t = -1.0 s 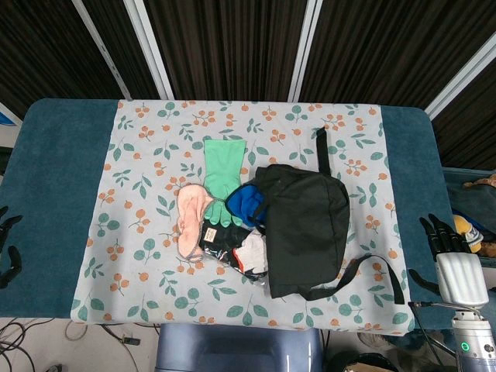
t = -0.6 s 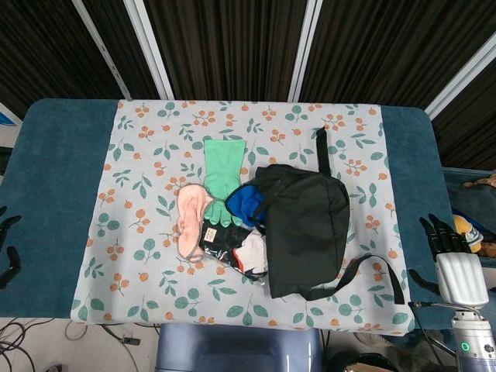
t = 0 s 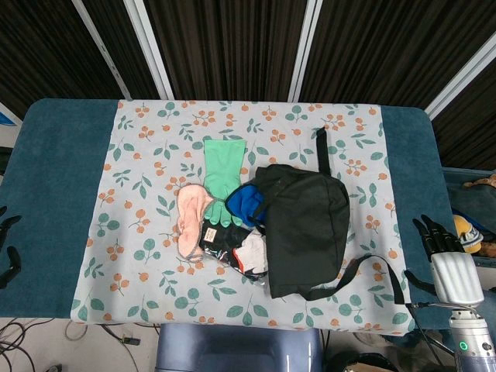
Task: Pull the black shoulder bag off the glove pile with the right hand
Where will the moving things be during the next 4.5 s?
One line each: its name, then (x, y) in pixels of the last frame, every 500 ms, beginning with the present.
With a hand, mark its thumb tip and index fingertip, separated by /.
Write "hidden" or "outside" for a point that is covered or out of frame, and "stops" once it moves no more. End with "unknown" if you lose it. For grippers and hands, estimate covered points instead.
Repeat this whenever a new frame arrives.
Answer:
black shoulder bag: (305, 229) (305, 229) (305, 229) (305, 229) (305, 229) (304, 229) (302, 226) (301, 222) (311, 213) (333, 202)
right robot hand: (405, 271)/(413, 219) (382, 282)/(381, 229) (350, 293)/(339, 245) (328, 301)/(311, 258) (318, 299)/(298, 261) (307, 288)/(291, 256) (304, 277)/(290, 251) (305, 267)/(294, 249) (322, 248)/(312, 233) (360, 220)/(350, 204)

